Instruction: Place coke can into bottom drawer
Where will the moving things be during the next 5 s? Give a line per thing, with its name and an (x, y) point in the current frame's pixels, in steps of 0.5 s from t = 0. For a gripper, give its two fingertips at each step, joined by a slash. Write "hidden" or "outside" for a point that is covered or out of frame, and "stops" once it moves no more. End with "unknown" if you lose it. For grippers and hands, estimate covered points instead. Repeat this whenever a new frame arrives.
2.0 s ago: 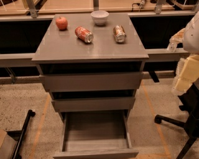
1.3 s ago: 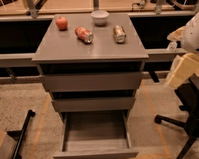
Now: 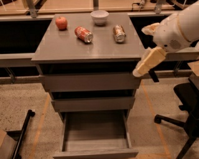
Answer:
robot gripper with yellow fingers: (135, 74)/(143, 30) (122, 64)/(132, 26) (110, 55)/(121, 23) (105, 52)/(119, 22) (101, 50)/(116, 22) (93, 42)/(109, 18) (86, 40)/(102, 19) (79, 41)/(95, 21) (72, 41)/(87, 23) (72, 39)/(84, 26) (74, 38)/(82, 29)

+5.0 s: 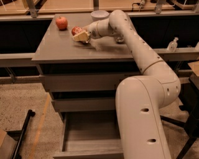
red coke can: (81, 35) (84, 33) (86, 30) (90, 27) (90, 32) (90, 41) (88, 54) (85, 58) (83, 69) (84, 83) (86, 94)
robot gripper with yellow fingers: (74, 38)/(82, 29) (78, 36)/(85, 26) (82, 34)/(88, 24) (86, 31)/(92, 20) (88, 36)/(93, 23) (88, 46)/(93, 32) (86, 59)/(91, 45) (84, 63)/(87, 49) (82, 74)/(85, 60) (83, 88)/(84, 74) (85, 99)/(87, 86)

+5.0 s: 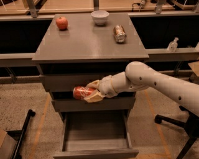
red coke can: (86, 94) (84, 96) (83, 103) (84, 112) (84, 114) (83, 117) (84, 124) (84, 129) (83, 132) (85, 132) (86, 133)
robot gripper with yellow fingers: (85, 99)/(87, 86) (83, 101)/(84, 88) (83, 108)/(83, 95) (83, 117)/(84, 104) (83, 119)/(84, 107) (83, 122)/(83, 110) (84, 128)/(84, 117) (83, 133)/(84, 122) (83, 137)/(83, 126) (84, 137)/(85, 126) (86, 138)/(87, 127)

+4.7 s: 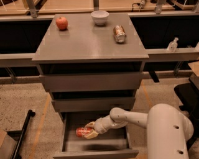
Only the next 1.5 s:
red coke can: (85, 132) (87, 134) (88, 135) (90, 139)
robot gripper with yellow fingers: (85, 137)/(86, 126) (86, 138)/(87, 128) (88, 139)/(89, 130) (89, 143)/(90, 134)

